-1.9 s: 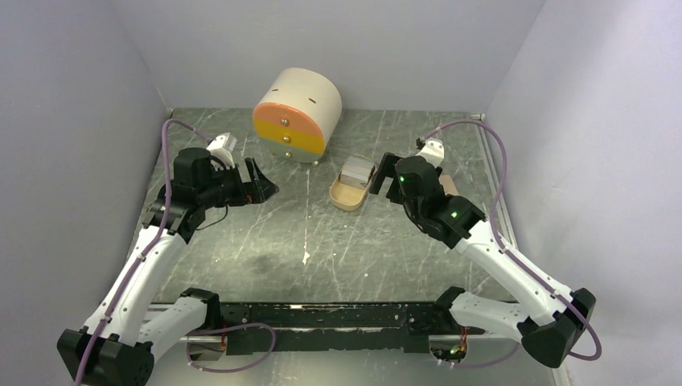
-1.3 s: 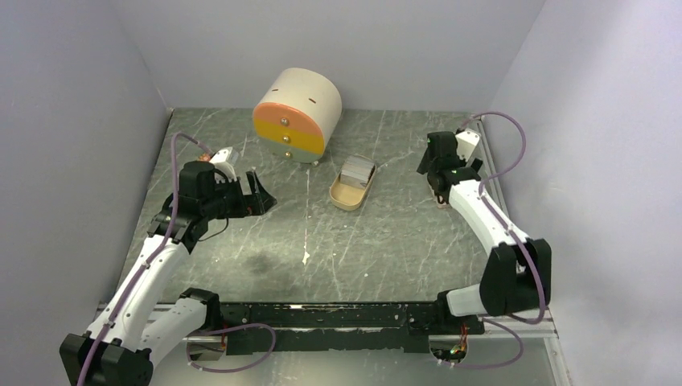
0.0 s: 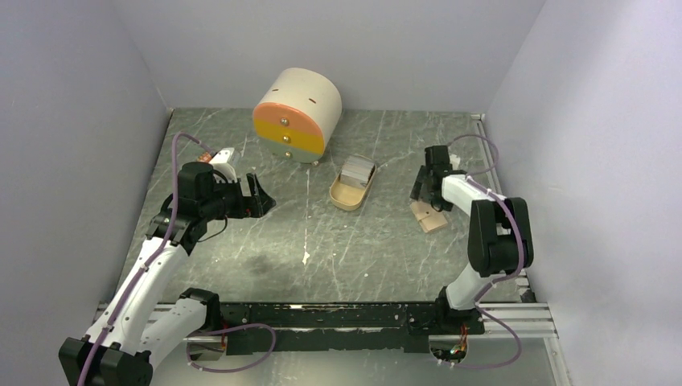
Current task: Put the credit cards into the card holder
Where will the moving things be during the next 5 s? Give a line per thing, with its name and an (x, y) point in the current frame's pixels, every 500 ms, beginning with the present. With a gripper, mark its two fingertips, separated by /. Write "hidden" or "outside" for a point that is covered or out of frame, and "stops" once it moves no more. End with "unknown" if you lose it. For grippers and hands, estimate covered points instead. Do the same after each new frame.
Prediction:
tan card holder: (428, 215) (377, 240) (369, 241) (369, 241) (361, 241) (345, 244) (317, 258) stops
robot's left gripper: (250, 201)/(274, 201) (244, 200)/(269, 200) (241, 202)/(264, 198) (244, 203)/(266, 199) (245, 204)/(268, 200) (257, 210)/(273, 206) (274, 226)/(282, 223) (279, 234)/(287, 229) stops
robot's right gripper: (419, 199)/(440, 207) (360, 225)/(382, 225) (321, 233)/(343, 231) (363, 232)/(388, 246) (364, 228)/(389, 241) (337, 234)/(361, 232) (302, 243)/(318, 236) (319, 247)/(328, 250) (319, 251)/(326, 254) (325, 253)/(325, 253) (324, 241)/(324, 241)

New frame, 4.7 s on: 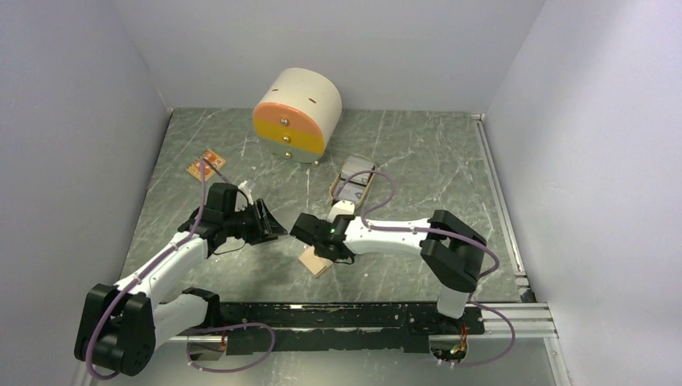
tan card holder: (317, 258) (317, 258) (317, 258) (324, 253) (328, 248) (329, 243) (327, 244) (325, 245) (318, 247) (310, 248) (311, 250)
robot's left gripper: (278, 236)/(287, 232) (285, 241)/(293, 236) (298, 253)/(308, 248) (314, 255)/(320, 250) (324, 248)/(324, 247) (322, 248)/(323, 248) (320, 248)/(321, 248) (315, 249)/(316, 249) (299, 243)/(314, 240) (291, 232)/(306, 227) (291, 240)/(304, 234)
robot's right gripper: (328, 250)/(328, 250) (316, 239)/(321, 241) (328, 258)/(335, 260) (334, 255)/(337, 256) (330, 242)/(339, 244) (331, 242)/(338, 245) (332, 243)/(333, 244) (345, 243)/(345, 243) (331, 237)/(331, 237) (320, 233)/(321, 233) (325, 233)/(326, 233)

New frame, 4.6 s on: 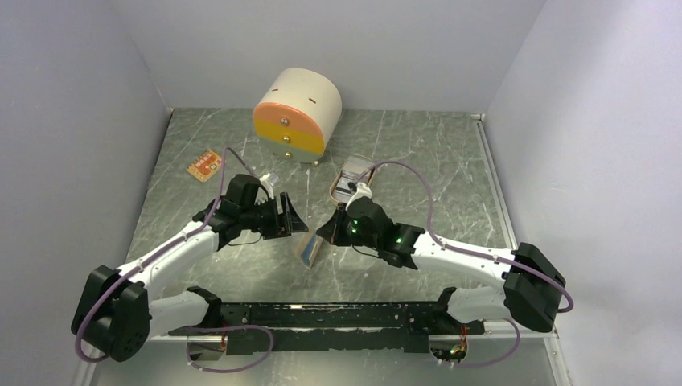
robot's left gripper: (291, 233)/(307, 228) (290, 240)/(304, 234) (290, 247)/(300, 243) (297, 247)/(305, 243) (305, 253)/(316, 248) (310, 251)/(320, 246) (304, 248)/(317, 243) (308, 248)/(321, 243) (320, 247)/(330, 241) (322, 250)/(333, 244) (309, 236)/(320, 229)
robot's right gripper: (319, 231)/(319, 231) (331, 236)/(331, 236) (352, 246)/(352, 246) (355, 250)/(355, 250) (355, 250)/(355, 250) (355, 250)/(355, 250) (355, 250)/(355, 250) (354, 250)/(355, 250) (349, 242)/(359, 244) (322, 249)/(328, 250) (322, 252)/(327, 252)

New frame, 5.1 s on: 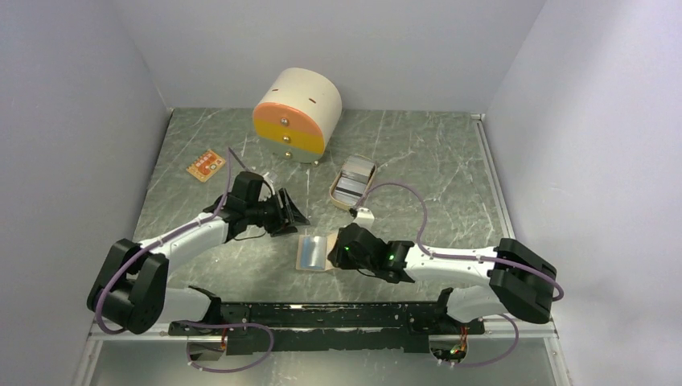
robot's left gripper: (298, 230)/(309, 223) (294, 252)/(306, 245) (304, 247)/(310, 243) (306, 246)/(309, 244) stops
robot's right gripper: (329, 256)/(334, 256) (338, 259)/(342, 260) (338, 259)/(342, 260) (338, 259)/(342, 260) (329, 252)/(339, 253) (312, 249)/(330, 250) (315, 253)/(334, 253) (334, 252)/(354, 253) (343, 256)/(363, 258) (343, 255)/(362, 256) (342, 217)/(363, 211)

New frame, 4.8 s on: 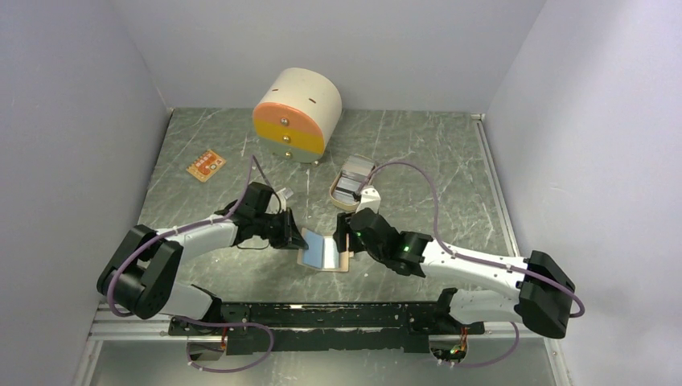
silver credit card: hidden hidden hidden hidden hidden hidden hidden hidden (357, 156) (333, 220) (329, 239)
robot's right gripper: (335, 234)/(355, 230) (355, 191)/(374, 182) (356, 181)/(372, 167) (357, 180)/(370, 164) (362, 175)/(369, 167) (363, 172)/(368, 167) (365, 170)/(365, 170) (363, 163)/(363, 162) (363, 162)/(363, 162) (338, 227)/(338, 227) (332, 244)/(332, 244)

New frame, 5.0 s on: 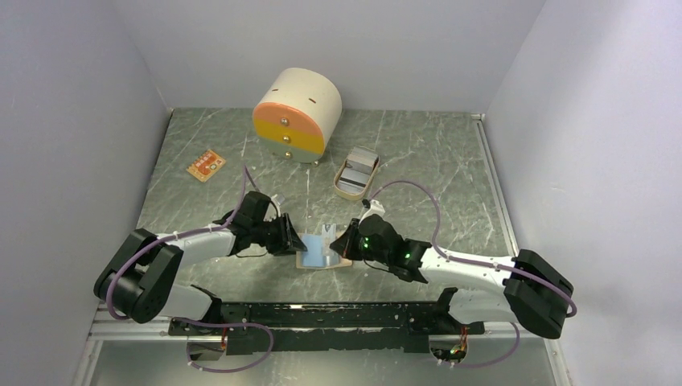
silver credit card: (329, 240) (335, 242) (335, 240) (337, 244) (337, 247) (335, 246) (334, 248) (334, 250) stops
robot's right gripper: (332, 245)/(332, 245) (338, 247)/(338, 247) (338, 244)/(338, 244) (341, 248)/(341, 248) (340, 250)/(340, 250) (338, 250)/(339, 250) (337, 252)/(337, 252) (337, 256)/(337, 256) stops

